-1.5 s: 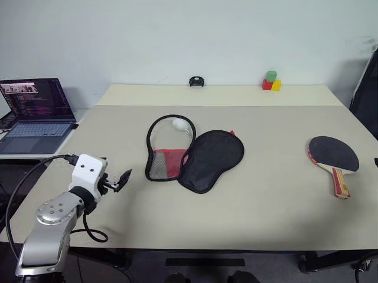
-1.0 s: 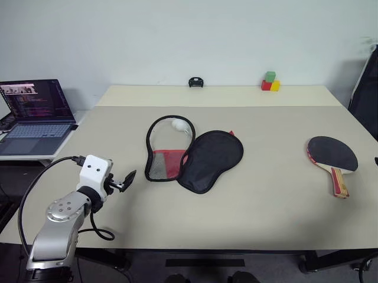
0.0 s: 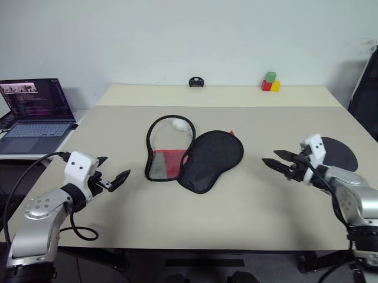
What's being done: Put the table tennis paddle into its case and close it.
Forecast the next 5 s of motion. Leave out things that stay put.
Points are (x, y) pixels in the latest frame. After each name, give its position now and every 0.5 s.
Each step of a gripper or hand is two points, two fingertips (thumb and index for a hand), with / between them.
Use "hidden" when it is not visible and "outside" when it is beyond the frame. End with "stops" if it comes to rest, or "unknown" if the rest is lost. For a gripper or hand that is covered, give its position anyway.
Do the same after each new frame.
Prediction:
black and red paddle case: (191, 154) (190, 154) (190, 154) (189, 154) (192, 155) (203, 164) (215, 169) (229, 166) (236, 167) stops
white plush zipper charm: (181, 125) (180, 125) (178, 124) (178, 124) (179, 125) (184, 131) (191, 136) (198, 136) (203, 139) stops
left gripper: (108, 157)/(131, 170) (123, 152)/(143, 167) (139, 147)/(156, 164) (148, 144)/(164, 162) (151, 146)/(166, 164) (155, 149)/(170, 167) (162, 151)/(175, 170) (175, 148)/(187, 170) (180, 148)/(191, 169) (181, 148)/(191, 169) (184, 148)/(195, 169)
right gripper: (262, 159)/(273, 152) (240, 166)/(250, 158) (218, 173)/(227, 165) (204, 176)/(211, 171) (213, 179)/(215, 176) (230, 187)/(232, 185) (247, 191)/(249, 189) (264, 185)/(266, 183) (273, 184)/(276, 181) (276, 178)/(286, 172) (297, 167)/(316, 154)

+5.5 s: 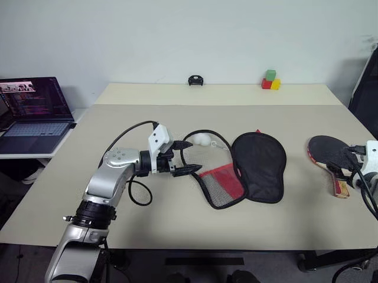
table tennis paddle: (333, 160) (331, 159) (329, 159) (324, 152) (299, 132) (265, 148) (261, 153) (259, 158) stops
left gripper: (193, 144)/(203, 166) (199, 141)/(208, 164) (197, 142)/(206, 164) (185, 142)/(195, 164) (179, 144)/(189, 166) (179, 144)/(188, 166) (179, 144)/(188, 166) (179, 144)/(188, 166) (178, 144)/(188, 166) (174, 145)/(186, 164) (160, 146)/(176, 159)
right gripper: (326, 164)/(345, 149) (322, 173)/(343, 161) (319, 172)/(339, 166) (322, 169)/(333, 166) (298, 153)/(310, 151) (265, 169)/(277, 166) (260, 173)/(271, 171) (255, 178)/(269, 175) (246, 172)/(271, 165) (247, 154)/(269, 143) (260, 150)/(276, 135)

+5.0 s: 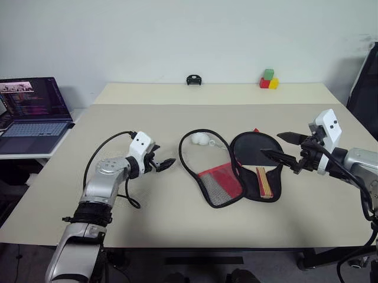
table tennis paddle: (259, 159) (261, 159) (265, 160) (265, 161) (263, 160) (262, 160) (262, 160) (260, 159) (254, 158) (241, 162) (224, 178)
black and red paddle case: (233, 168) (235, 168) (240, 168) (250, 167) (259, 166) (262, 165) (262, 165) (260, 165) (254, 163) (241, 167) (225, 186)
left gripper: (160, 146)/(176, 159) (172, 149)/(188, 160) (185, 151)/(200, 163) (207, 146)/(221, 160) (220, 140)/(233, 157) (215, 136)/(226, 156) (209, 137)/(219, 158) (206, 136)/(216, 158) (198, 146)/(207, 166) (185, 168)/(193, 190) (185, 185)/(190, 210)
right gripper: (260, 150)/(276, 135) (266, 156)/(280, 137) (275, 159)/(287, 139) (278, 161)/(292, 143) (279, 165)/(296, 150) (280, 166)/(298, 156) (273, 172)/(290, 166) (268, 174)/(284, 169) (262, 173)/(268, 171) (249, 178)/(252, 176) (234, 197)/(237, 195)

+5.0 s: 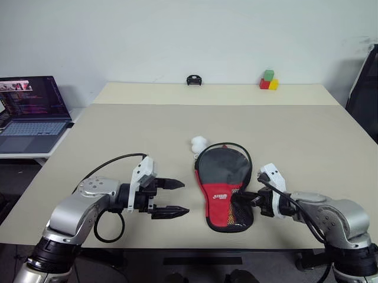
table tennis paddle: (224, 178) (228, 189) (231, 190) (229, 190) (229, 190) (229, 190) (228, 190) (227, 190) (227, 190) (228, 191) (231, 192)
black and red paddle case: (225, 186) (229, 198) (232, 199) (230, 199) (230, 199) (229, 199) (228, 199) (228, 199) (228, 199) (229, 200) (231, 200)
white plush zipper charm: (200, 145) (195, 152) (200, 152) (197, 152) (197, 152) (197, 152) (196, 152) (198, 152) (198, 152) (198, 150) (204, 149)
left gripper: (185, 185)/(190, 210) (186, 191)/(190, 218) (186, 191)/(190, 218) (183, 181)/(190, 205) (174, 159)/(186, 177) (173, 148)/(188, 160) (186, 145)/(200, 155) (194, 149)/(207, 157) (192, 149)/(203, 154) (193, 148)/(203, 153) (200, 147)/(209, 151)
right gripper: (234, 197)/(237, 195) (237, 209)/(241, 206) (239, 215)/(244, 209) (243, 194)/(256, 181) (222, 184)/(234, 167) (214, 189)/(227, 173) (210, 189)/(223, 173) (207, 188)/(221, 173) (212, 188)/(227, 173) (215, 190)/(230, 174) (217, 190)/(232, 175)

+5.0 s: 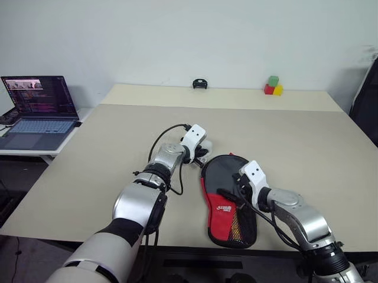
white plush zipper charm: (204, 149) (214, 140) (227, 141) (236, 146) (236, 147) (229, 145) (223, 146) (226, 144) stops
white handheld controller: hidden (2, 121) (11, 132) (19, 148) (4, 147) hidden hidden hidden hidden hidden hidden
left gripper: (200, 147)/(209, 151) (212, 139)/(220, 143) (225, 139)/(233, 144) (234, 143)/(241, 148) (234, 144)/(242, 149) (224, 136)/(235, 143) (215, 122)/(228, 135) (198, 143)/(206, 158) (223, 166)/(230, 185) (228, 171)/(236, 190) (228, 172)/(237, 193)
right gripper: (217, 190)/(232, 175) (217, 193)/(234, 180) (218, 197)/(236, 185) (217, 201)/(236, 189) (214, 202)/(233, 190) (212, 197)/(230, 184) (213, 193)/(229, 179) (225, 196)/(240, 182) (247, 172)/(263, 160) (249, 163)/(266, 153) (240, 156)/(257, 146)
human hand: outside outside (11, 109)/(32, 134) (26, 125)/(48, 147) (2, 125)/(30, 147) outside outside outside outside outside outside

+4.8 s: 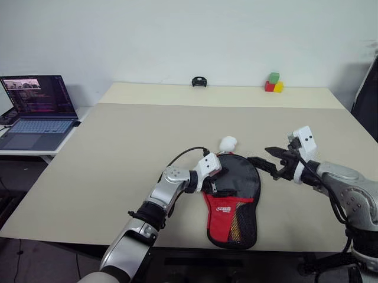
table tennis paddle: (231, 191) (230, 191) (228, 191) (229, 191) (230, 191) (230, 191) (234, 192) (239, 193) (243, 195) (248, 198) (248, 198)
black and red paddle case: (231, 200) (230, 200) (228, 200) (229, 200) (230, 200) (230, 200) (234, 201) (238, 202) (242, 204) (247, 208) (247, 208)
white plush zipper charm: (227, 144) (226, 144) (225, 144) (224, 144) (225, 143) (241, 141) (269, 149) (286, 181) (291, 215) (294, 238) (285, 271)
left gripper: (229, 172)/(237, 192) (227, 173)/(235, 195) (225, 175)/(233, 198) (226, 175)/(234, 198) (228, 175)/(236, 198) (229, 175)/(237, 198) (233, 175)/(241, 199) (237, 177)/(245, 200) (242, 178)/(249, 202) (248, 181)/(255, 205) (248, 181)/(255, 205)
right gripper: (247, 158)/(264, 149) (231, 152)/(246, 143) (215, 146)/(229, 137) (214, 146)/(222, 138) (219, 145)/(222, 140) (235, 144)/(239, 138) (264, 150)/(269, 144) (281, 179)/(287, 174) (285, 213)/(292, 207) (286, 236)/(294, 228) (278, 269)/(286, 259)

